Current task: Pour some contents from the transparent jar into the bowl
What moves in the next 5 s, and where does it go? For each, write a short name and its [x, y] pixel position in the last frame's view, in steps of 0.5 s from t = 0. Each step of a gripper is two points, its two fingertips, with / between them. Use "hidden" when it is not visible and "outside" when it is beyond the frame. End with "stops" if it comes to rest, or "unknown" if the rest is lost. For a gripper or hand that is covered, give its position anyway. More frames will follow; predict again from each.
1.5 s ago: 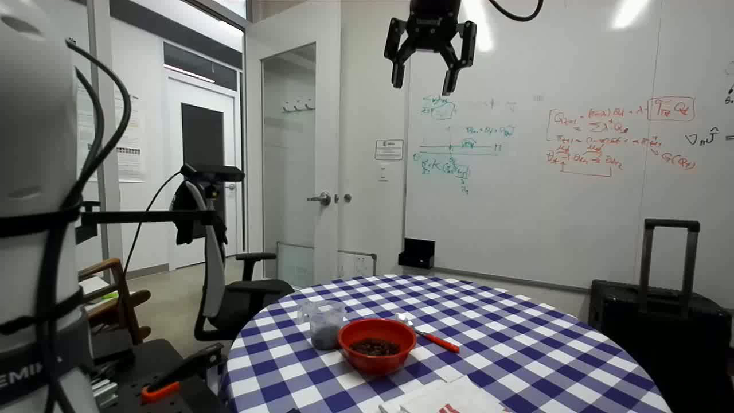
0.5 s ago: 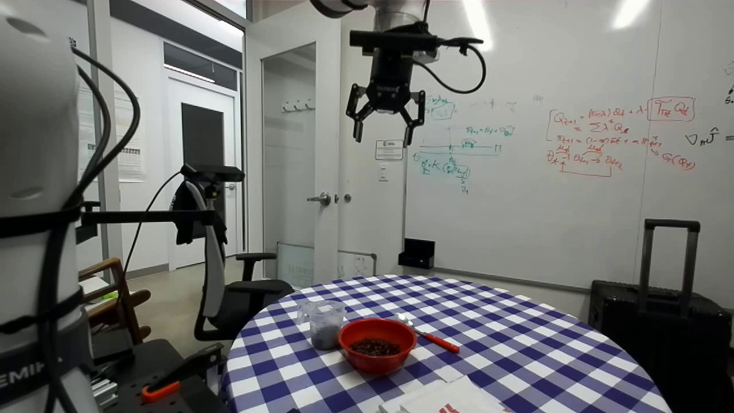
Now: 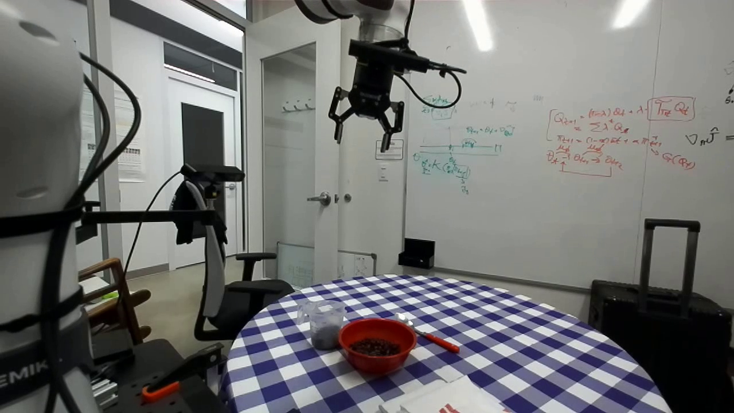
gripper: [383, 153]/[342, 146] [381, 154]/[340, 147] [358, 181]/[325, 175] [373, 206]/[350, 202] [370, 209]/[351, 209] [356, 231]/[337, 232] [342, 253]/[319, 253] [330, 272]/[303, 275] [322, 283]/[296, 286] [320, 294]/[294, 298] [325, 295]/[299, 299]

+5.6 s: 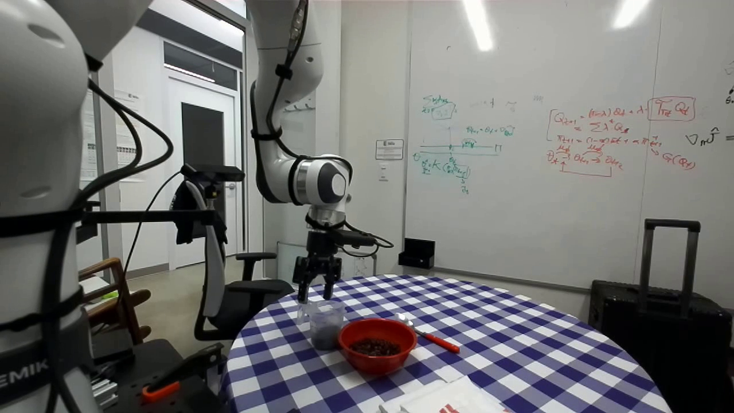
transparent measuring jar: [325, 325] [325, 325] [328, 324] [349, 306] [367, 279] [384, 271] [388, 273] [385, 273] [383, 274] [386, 260] [386, 248]
gripper: [327, 299]/[304, 303] [316, 305]/[303, 307] [315, 305]/[308, 306] [339, 292]/[332, 293] [358, 254]/[351, 255] [380, 251]/[372, 251] [385, 251]/[376, 251] [379, 257]/[370, 258] [379, 250]/[369, 252] [386, 233]/[375, 234] [386, 223]/[375, 223]

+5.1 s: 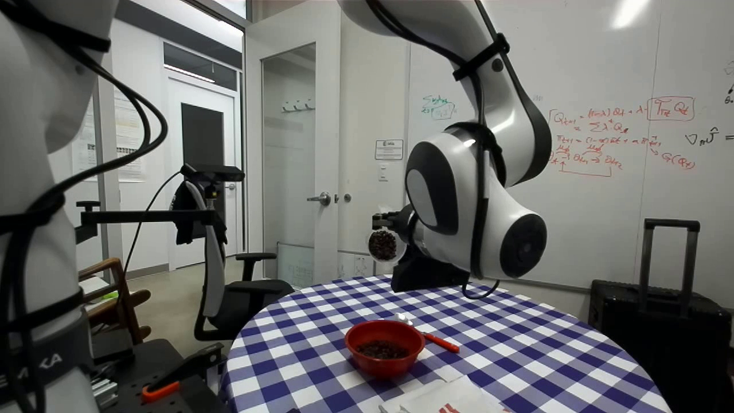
transparent measuring jar: [385, 245] [383, 237] [381, 231] [380, 230] [380, 229] [378, 231] [373, 244] [374, 268] [380, 268] [390, 271] [400, 274]
gripper: [386, 220]/[375, 220] [385, 213]/[374, 212] [383, 207]/[372, 206] [382, 203]/[371, 202] [382, 201]/[371, 200] [381, 204]/[370, 204] [374, 221]/[363, 221] [369, 247]/[360, 248] [374, 249]/[365, 250] [374, 247]/[367, 247] [386, 258]/[380, 258]

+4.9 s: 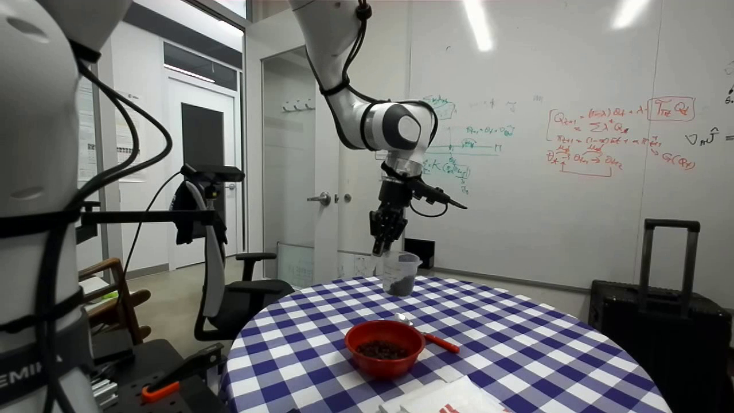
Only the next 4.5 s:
transparent measuring jar: [399, 274] [402, 271] [389, 270] [370, 283] [359, 296] [358, 301] [357, 306] stops
gripper: [384, 257]/[378, 256] [386, 258]/[380, 258] [376, 255]/[371, 255] [354, 269]/[349, 269] [345, 284]/[340, 284] [349, 291]/[341, 291] [360, 271]/[345, 271] [383, 256]/[359, 252] [385, 249]/[346, 239] [362, 240]/[314, 224]

